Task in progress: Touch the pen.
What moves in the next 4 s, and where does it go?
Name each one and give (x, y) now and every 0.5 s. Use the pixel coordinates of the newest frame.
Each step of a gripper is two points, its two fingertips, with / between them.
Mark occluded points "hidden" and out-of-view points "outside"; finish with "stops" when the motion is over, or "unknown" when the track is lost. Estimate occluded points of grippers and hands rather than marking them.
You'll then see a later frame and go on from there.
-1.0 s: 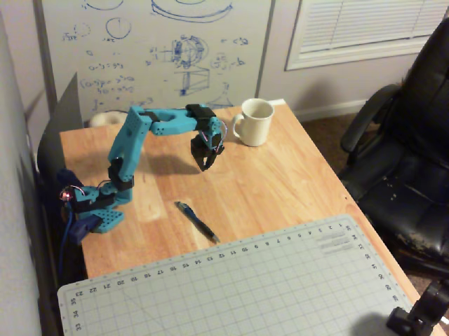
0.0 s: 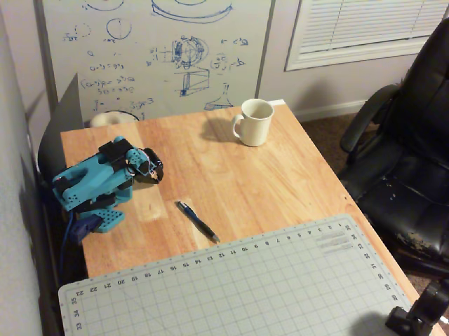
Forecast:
robot gripper: (159, 183)/(161, 180) (159, 183)/(161, 180) (167, 160)/(169, 157) (199, 171)/(202, 169) (199, 207)/(202, 206) (194, 213)/(197, 212) stops

